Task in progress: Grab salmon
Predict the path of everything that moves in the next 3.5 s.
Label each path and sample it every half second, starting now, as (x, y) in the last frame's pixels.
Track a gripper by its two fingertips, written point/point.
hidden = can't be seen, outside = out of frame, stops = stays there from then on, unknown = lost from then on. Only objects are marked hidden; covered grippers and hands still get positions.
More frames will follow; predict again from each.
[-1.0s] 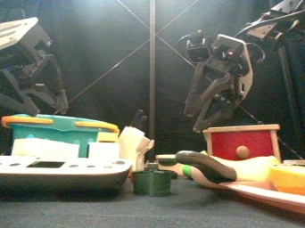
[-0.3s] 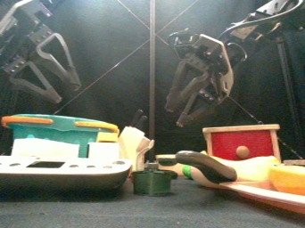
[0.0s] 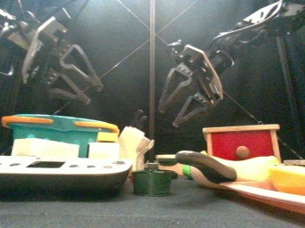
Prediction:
left gripper: (100, 90)/(88, 103) (99, 97)/(94, 109) (98, 87)/(96, 97) (89, 90)/(88, 99) (81, 93)/(80, 101) (79, 94)/(79, 102) (78, 95)/(78, 103) (77, 96)/(78, 104)
right gripper: (161, 111)/(175, 126) (159, 118)/(178, 132) (153, 113)/(174, 125) (153, 129)/(164, 139) (152, 144)/(154, 153) (152, 154)/(155, 161) (151, 163)/(156, 169) (151, 169)/(156, 174)

